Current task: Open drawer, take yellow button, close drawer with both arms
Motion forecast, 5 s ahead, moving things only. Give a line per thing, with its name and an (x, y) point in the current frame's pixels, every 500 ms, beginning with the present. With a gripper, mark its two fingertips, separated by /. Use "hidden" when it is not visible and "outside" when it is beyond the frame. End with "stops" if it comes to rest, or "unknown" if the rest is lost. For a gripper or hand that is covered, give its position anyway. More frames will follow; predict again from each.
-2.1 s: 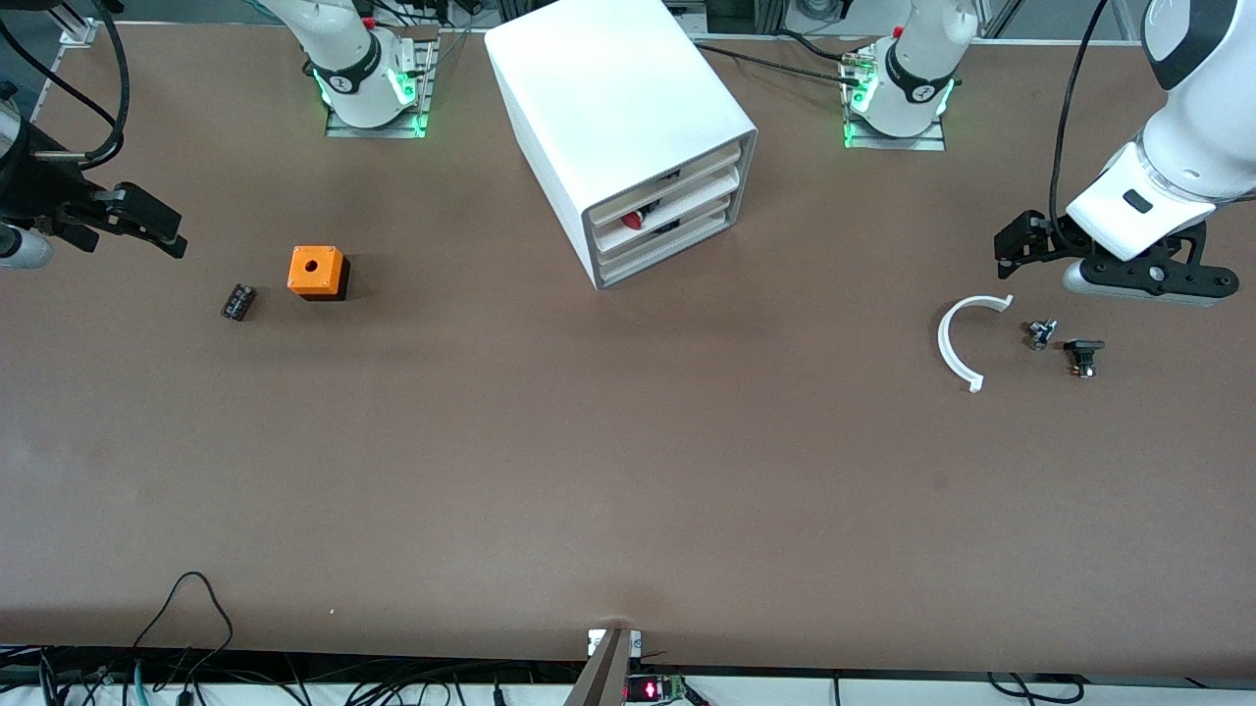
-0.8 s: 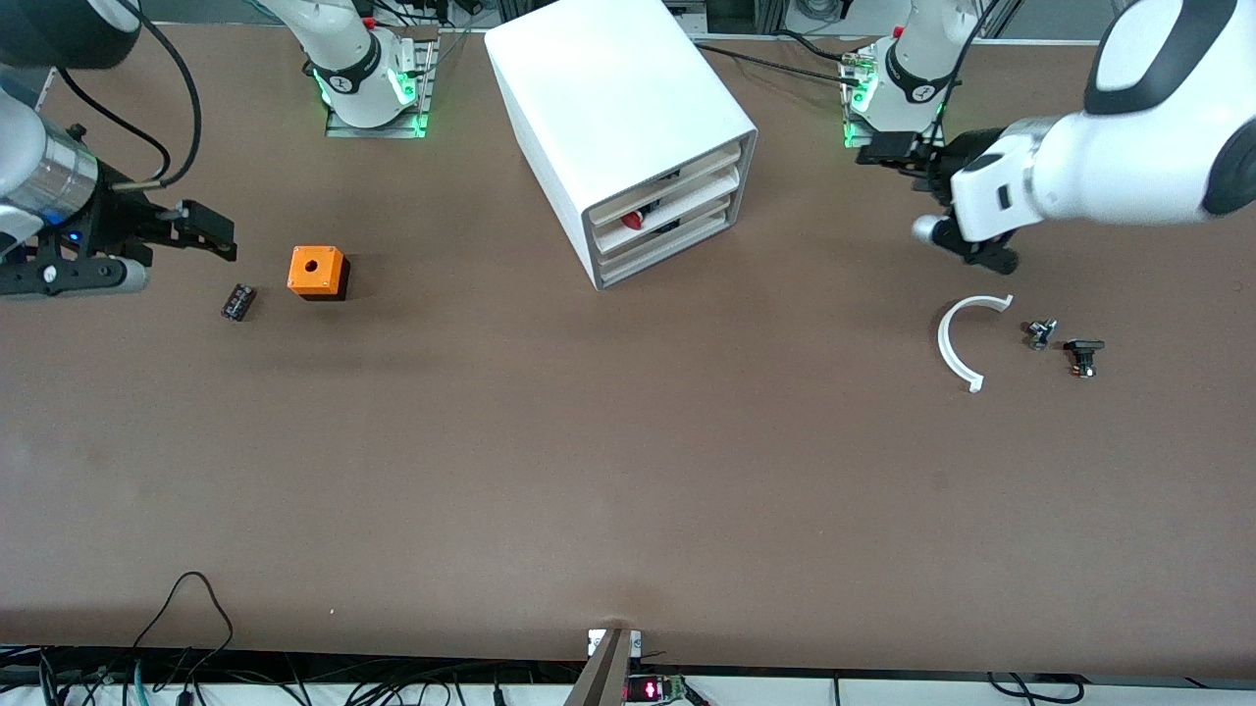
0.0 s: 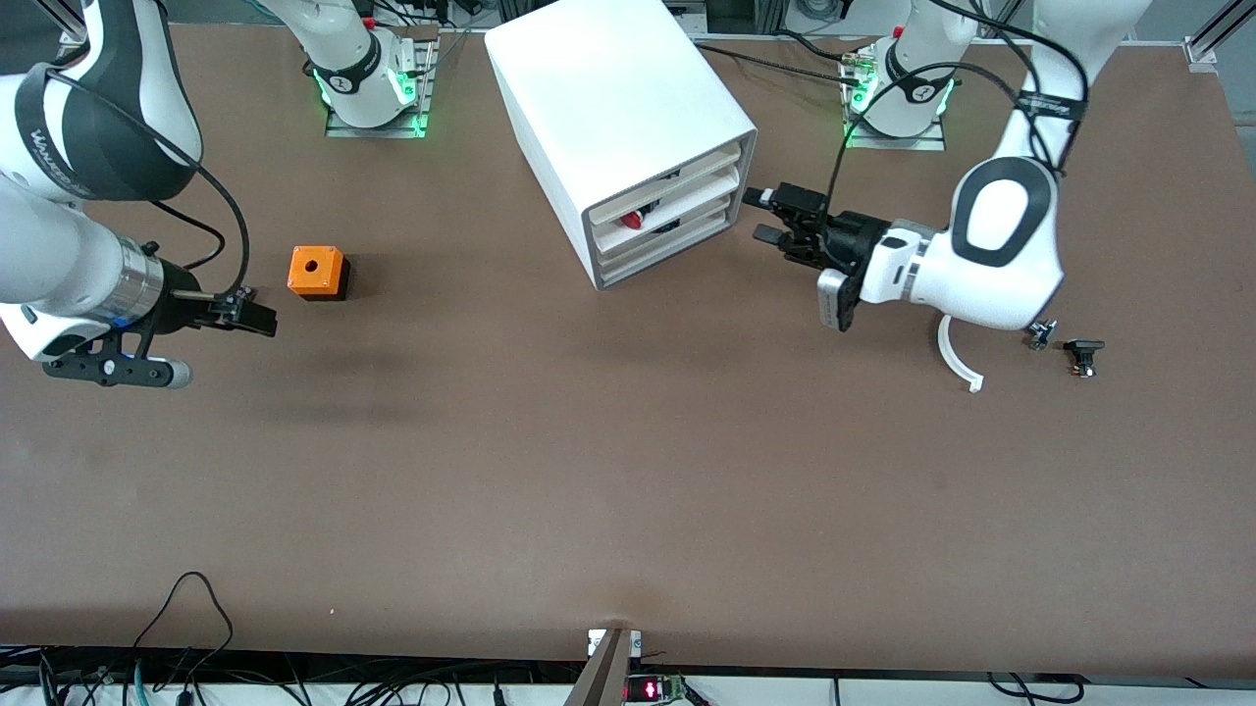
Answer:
white top drawer: (644, 145) (644, 145) (644, 145) (644, 145) (645, 148) (663, 180) (687, 219) stops
yellow button with black body: hidden hidden hidden hidden hidden (674, 203) (700, 243) stops
robot's left gripper: (743, 196)/(752, 229) (707, 183)/(709, 213) (702, 175)/(701, 200) (698, 167)/(697, 183) (696, 170)/(696, 175) (721, 205)/(721, 210) (746, 252)/(746, 257) (762, 253)/(769, 272) (800, 274)/(835, 295) (859, 289)/(916, 317) (875, 324)/(942, 351)
robot's right gripper: (201, 322)/(269, 330) (250, 343)/(315, 360) (306, 347)/(367, 374) (360, 343)/(416, 379) (421, 351)/(465, 397) (489, 350)/(526, 400) (575, 328)/(607, 379) (660, 271)/(692, 320) (697, 233)/(730, 279) (690, 232)/(721, 275) (699, 243)/(714, 263)

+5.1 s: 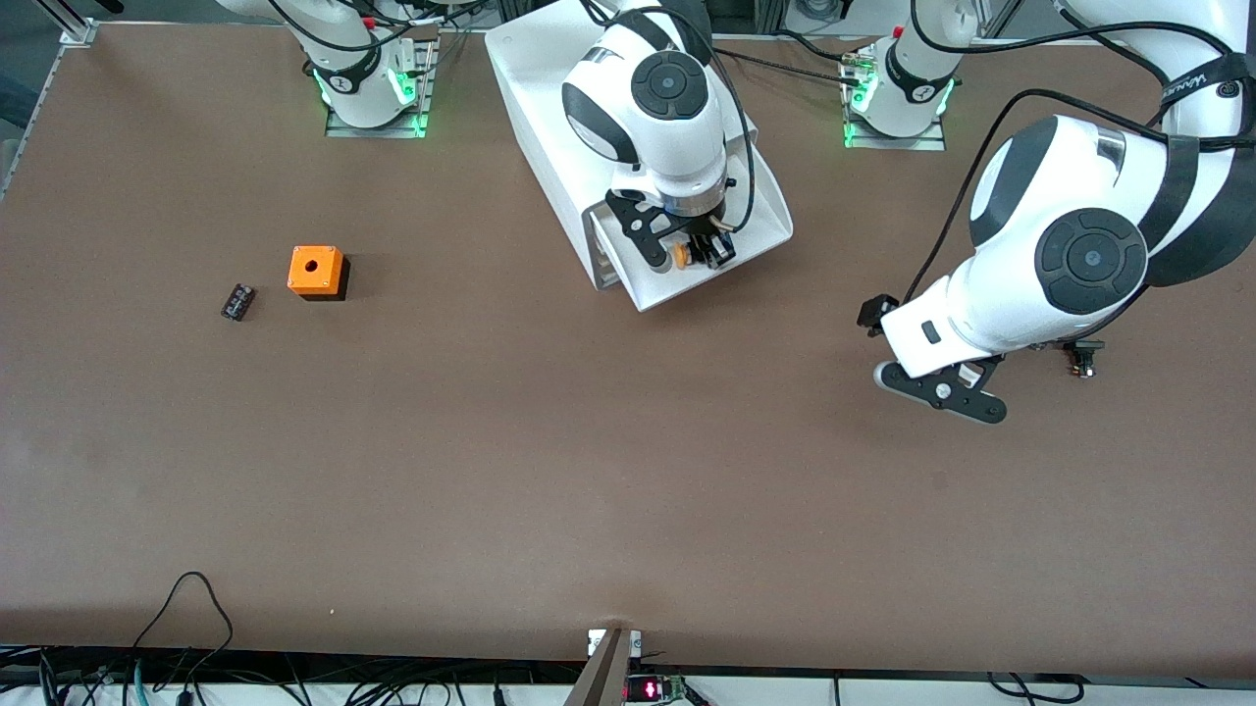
white top drawer: (689, 222) (689, 222) (689, 222) (683, 212) (659, 172) (645, 147) stops
yellow button with black body: (701, 247) (650, 269) (496, 358) (327, 415) (293, 435) (318, 434) stops
robot's left gripper: (873, 330)/(941, 354) (846, 358)/(912, 363) (752, 342)/(809, 330) (685, 291)/(740, 277) (664, 252)/(718, 241) (647, 222)/(700, 209) (645, 221)/(699, 210) (746, 282)/(809, 281) (900, 319)/(974, 332) (1035, 298)/(1120, 307) (1028, 265)/(1110, 272)
robot's right gripper: (698, 241)/(712, 262) (678, 244)/(695, 265) (493, 345)/(518, 361) (320, 407)/(347, 414) (282, 431)/(306, 431) (308, 431)/(331, 430) (279, 440)/(330, 437) (191, 409)/(256, 409) (123, 343)/(199, 347) (93, 260)/(177, 265) (92, 218)/(178, 223)

